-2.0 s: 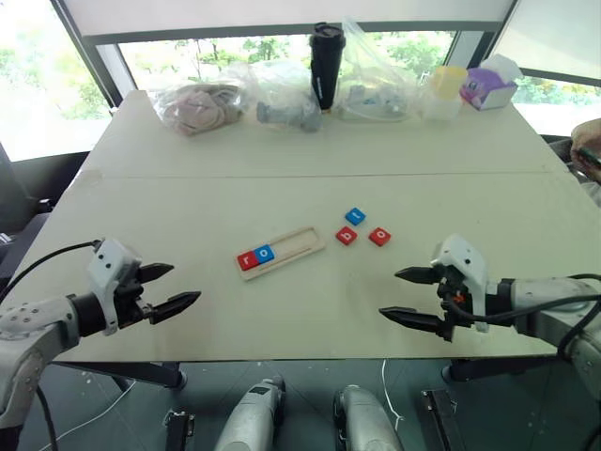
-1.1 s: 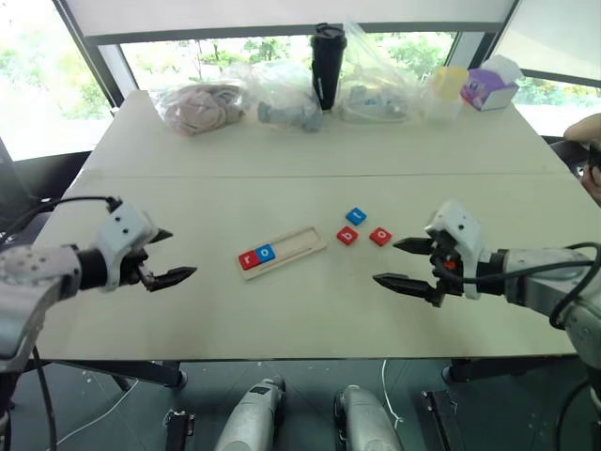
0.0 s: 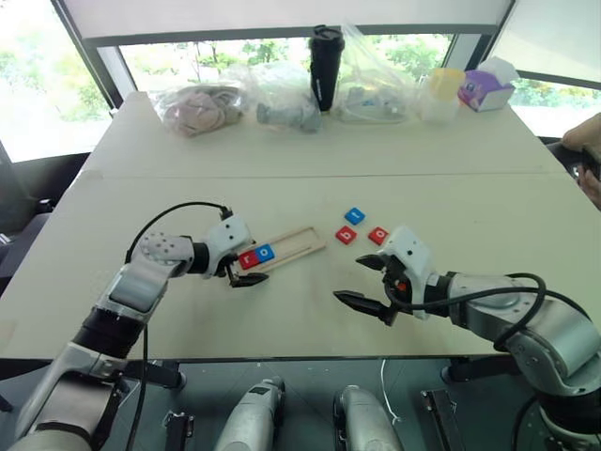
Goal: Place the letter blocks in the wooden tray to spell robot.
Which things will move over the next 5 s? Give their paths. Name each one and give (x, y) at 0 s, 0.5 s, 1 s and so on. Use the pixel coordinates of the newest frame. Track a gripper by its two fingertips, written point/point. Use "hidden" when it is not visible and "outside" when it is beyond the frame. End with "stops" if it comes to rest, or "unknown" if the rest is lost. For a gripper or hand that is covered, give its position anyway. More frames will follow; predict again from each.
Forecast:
wooden tray: (281, 253) (283, 258) (285, 277) (282, 282) stops
red letter r block: (248, 260) (253, 262) (252, 272) (249, 277) stops
blue letter o block: (264, 254) (275, 256) (276, 272) (273, 277) stops
red letter b block: (346, 235) (346, 235) (346, 235) (346, 235) (346, 235) (343, 235) (366, 237) (382, 279) stops
left gripper: (255, 243)/(269, 276) (257, 249)/(266, 279) (261, 258)/(260, 294) (257, 260)/(255, 300) (210, 230)/(224, 265) (205, 221)/(227, 255) (238, 242)/(249, 282) (252, 238)/(260, 279) (254, 239)/(262, 279) (258, 246)/(267, 289) (255, 261)/(264, 306)
right gripper: (355, 260)/(332, 293) (357, 256)/(333, 287) (367, 248)/(342, 278) (371, 245)/(347, 274) (348, 220)/(326, 247) (347, 226)/(334, 240) (373, 231)/(357, 241) (392, 275)/(373, 280) (421, 242)/(388, 255) (406, 253)/(393, 287) (386, 265)/(390, 306)

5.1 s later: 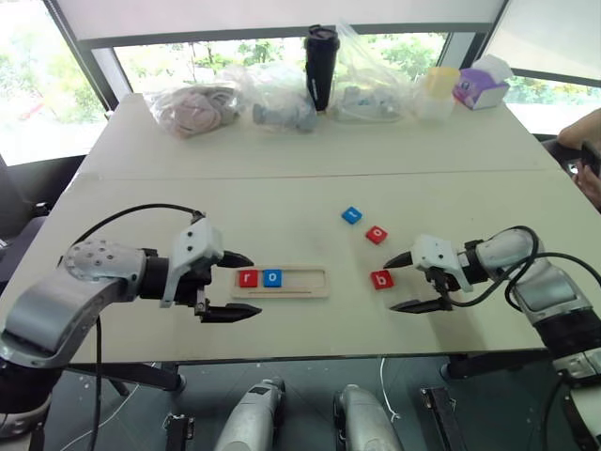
red letter b block: (381, 279) (376, 279) (303, 258) (299, 273) (293, 278) (285, 277) (285, 277) (285, 280) stops
left gripper: (254, 264)/(263, 310) (251, 263)/(260, 307) (231, 261)/(244, 300) (235, 259)/(250, 299) (239, 259)/(254, 298) (241, 257)/(257, 297) (242, 256)/(258, 295) (242, 254)/(258, 293) (246, 244)/(262, 283) (255, 226)/(272, 265) (259, 218)/(277, 256)
right gripper: (382, 267)/(389, 308) (380, 269)/(381, 288) (311, 250)/(308, 269) (306, 264)/(303, 283) (301, 269)/(296, 288) (293, 268)/(288, 288) (293, 268)/(288, 288) (294, 229)/(283, 262) (333, 189)/(309, 218) (384, 205)/(356, 228) (379, 220)/(357, 241)

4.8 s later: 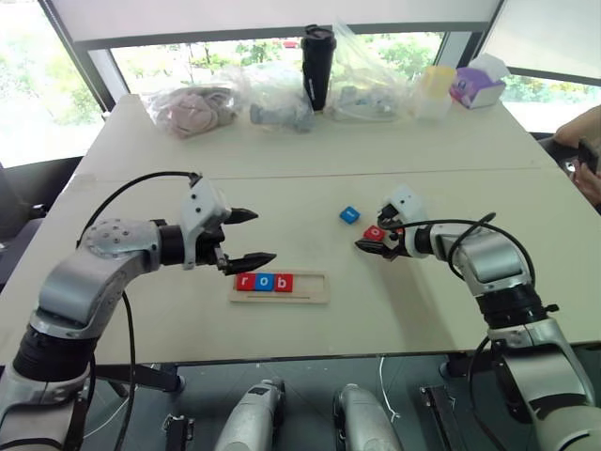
red letter o block: (374, 234) (374, 235) (373, 258) (372, 276) (373, 277) (373, 277) (369, 274) (344, 256) (318, 270) (308, 284) (306, 282)
left gripper: (259, 216)/(277, 255) (258, 220)/(277, 258) (263, 229)/(279, 269) (268, 236)/(281, 277) (265, 245)/(277, 287) (262, 254)/(273, 296) (257, 259)/(267, 301) (242, 255)/(253, 297) (241, 254)/(252, 296) (249, 255)/(260, 298) (251, 258)/(261, 300)
right gripper: (379, 216)/(354, 242) (377, 225)/(362, 238) (380, 250)/(362, 257) (387, 268)/(352, 269) (381, 264)/(359, 279) (375, 261)/(367, 290) (366, 256)/(366, 291) (345, 246)/(343, 269) (321, 260)/(318, 281) (312, 274)/(307, 295) (309, 272)/(304, 293)

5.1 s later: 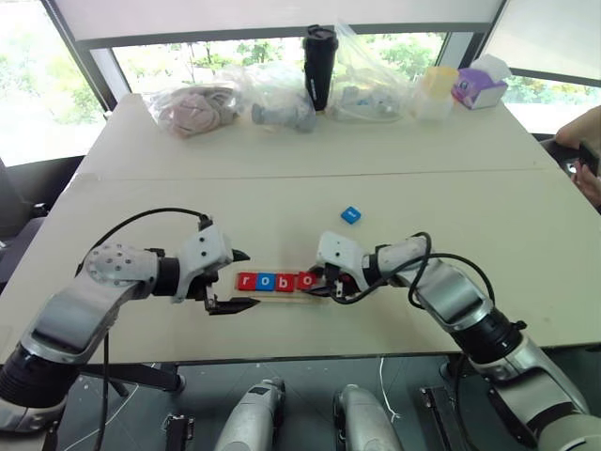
blue letter t block: (351, 215) (351, 215) (349, 215) (349, 215) (349, 215) (394, 224) (390, 258) (377, 272) (375, 274) (377, 275) (372, 274)
left gripper: (251, 258)/(261, 301) (250, 261)/(260, 303) (258, 254)/(270, 296) (257, 234)/(275, 273) (257, 215)/(279, 250) (272, 228)/(293, 264) (287, 249)/(303, 289) (282, 258)/(297, 299) (268, 262)/(279, 306) (272, 257)/(280, 305) (274, 258)/(281, 305)
right gripper: (309, 271)/(303, 291) (304, 263)/(300, 302) (353, 213)/(327, 239) (353, 209)/(332, 228) (353, 206)/(338, 218) (402, 218)/(383, 224) (399, 253)/(379, 256) (405, 240)/(374, 250) (392, 245)/(371, 276) (383, 259)/(362, 287) (379, 263)/(358, 287)

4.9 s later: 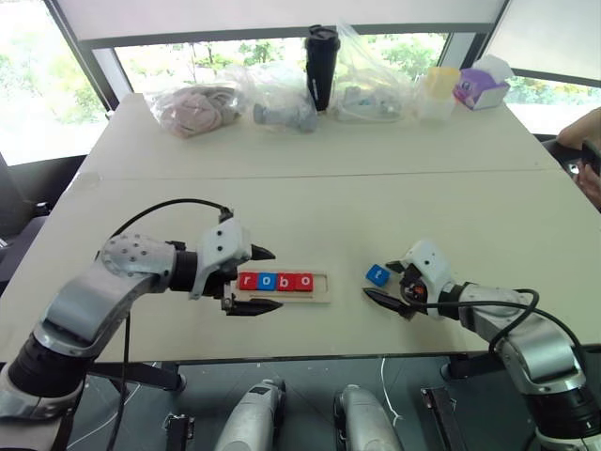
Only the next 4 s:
red letter r block: (248, 281) (248, 281) (247, 281) (247, 282) (247, 289) (248, 296) stops
blue letter t block: (377, 275) (348, 270) (331, 273) (322, 278) (320, 275) (317, 271) stops
left gripper: (276, 257)/(284, 304) (264, 261)/(272, 306) (259, 264)/(268, 308) (259, 264)/(269, 308) (262, 263)/(272, 307) stops
right gripper: (385, 264)/(362, 288) (353, 259)/(342, 282) (333, 263)/(329, 284) (324, 268)/(322, 290) (319, 264)/(317, 294) (315, 259)/(313, 297) (320, 247)/(316, 288) (323, 238)/(319, 279) (321, 236)/(316, 275)

